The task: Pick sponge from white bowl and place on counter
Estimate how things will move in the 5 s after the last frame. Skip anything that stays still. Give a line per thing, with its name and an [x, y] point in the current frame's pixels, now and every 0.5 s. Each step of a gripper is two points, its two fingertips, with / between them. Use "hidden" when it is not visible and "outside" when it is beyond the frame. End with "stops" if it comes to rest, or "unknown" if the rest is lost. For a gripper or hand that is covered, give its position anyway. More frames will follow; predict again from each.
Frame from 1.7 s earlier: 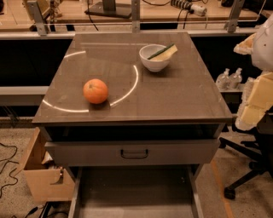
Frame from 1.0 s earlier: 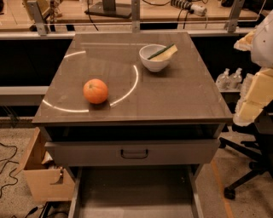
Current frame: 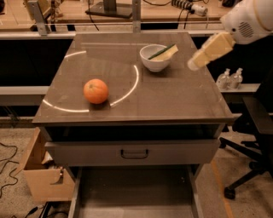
green and yellow sponge: [163, 54] [163, 54] [163, 54] [163, 54] [163, 54] [163, 53] [163, 52] [157, 47] [138, 36] [136, 37] [135, 37]
white bowl: [155, 57] [155, 57] [155, 57] [155, 57] [155, 57] [155, 57] [155, 56] [151, 52] [137, 46] stops
robot gripper: [191, 66]/[221, 20] [178, 60]/[208, 24] [164, 54]/[195, 29] [160, 56]/[185, 33] [156, 62]/[177, 40] [153, 67]/[170, 47] [154, 65]/[166, 50] [156, 62]/[163, 54] [160, 59]/[160, 56] [158, 59]/[159, 56] [154, 62]/[160, 54]

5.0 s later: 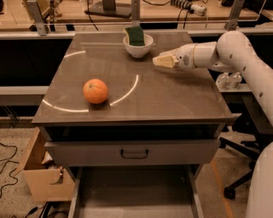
robot gripper: [154, 62]/[160, 54] [149, 63]/[168, 46] [146, 56]/[169, 36] [143, 47]/[166, 27] [137, 41]/[159, 23] [132, 39]/[153, 21] [126, 38]/[146, 21] [121, 37]/[139, 21] [119, 41]/[134, 24] [118, 44]/[131, 26] [118, 42]/[132, 24]

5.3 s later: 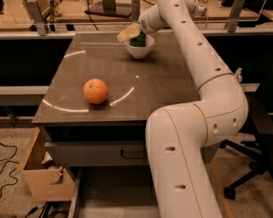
green and yellow sponge: [137, 37] [137, 37] [137, 37] [136, 37] [135, 37] [135, 37] [134, 37] [140, 38] [145, 33] [158, 29] [171, 29]
robot gripper: [119, 38]/[133, 21] [118, 37]/[131, 21] [116, 35]/[128, 22] [122, 35]/[127, 28] [123, 35]/[126, 31] [123, 36]/[125, 32] [122, 36]/[125, 33] [127, 31]/[129, 28] [132, 23]/[134, 21] [144, 20]/[146, 18] [157, 21]/[159, 19]

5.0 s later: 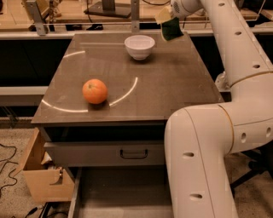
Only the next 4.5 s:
green and yellow sponge: [171, 29] [184, 36] [197, 43] [205, 50] [204, 56] [198, 66] [189, 79] [187, 80] [186, 80] [185, 80]
robot gripper: [157, 21]/[159, 19] [167, 30]/[169, 28] [177, 39]/[180, 38] [184, 48]/[186, 46] [181, 55]/[184, 54] [175, 65]/[178, 64] [168, 79]/[171, 77] [167, 80]/[170, 78] stops

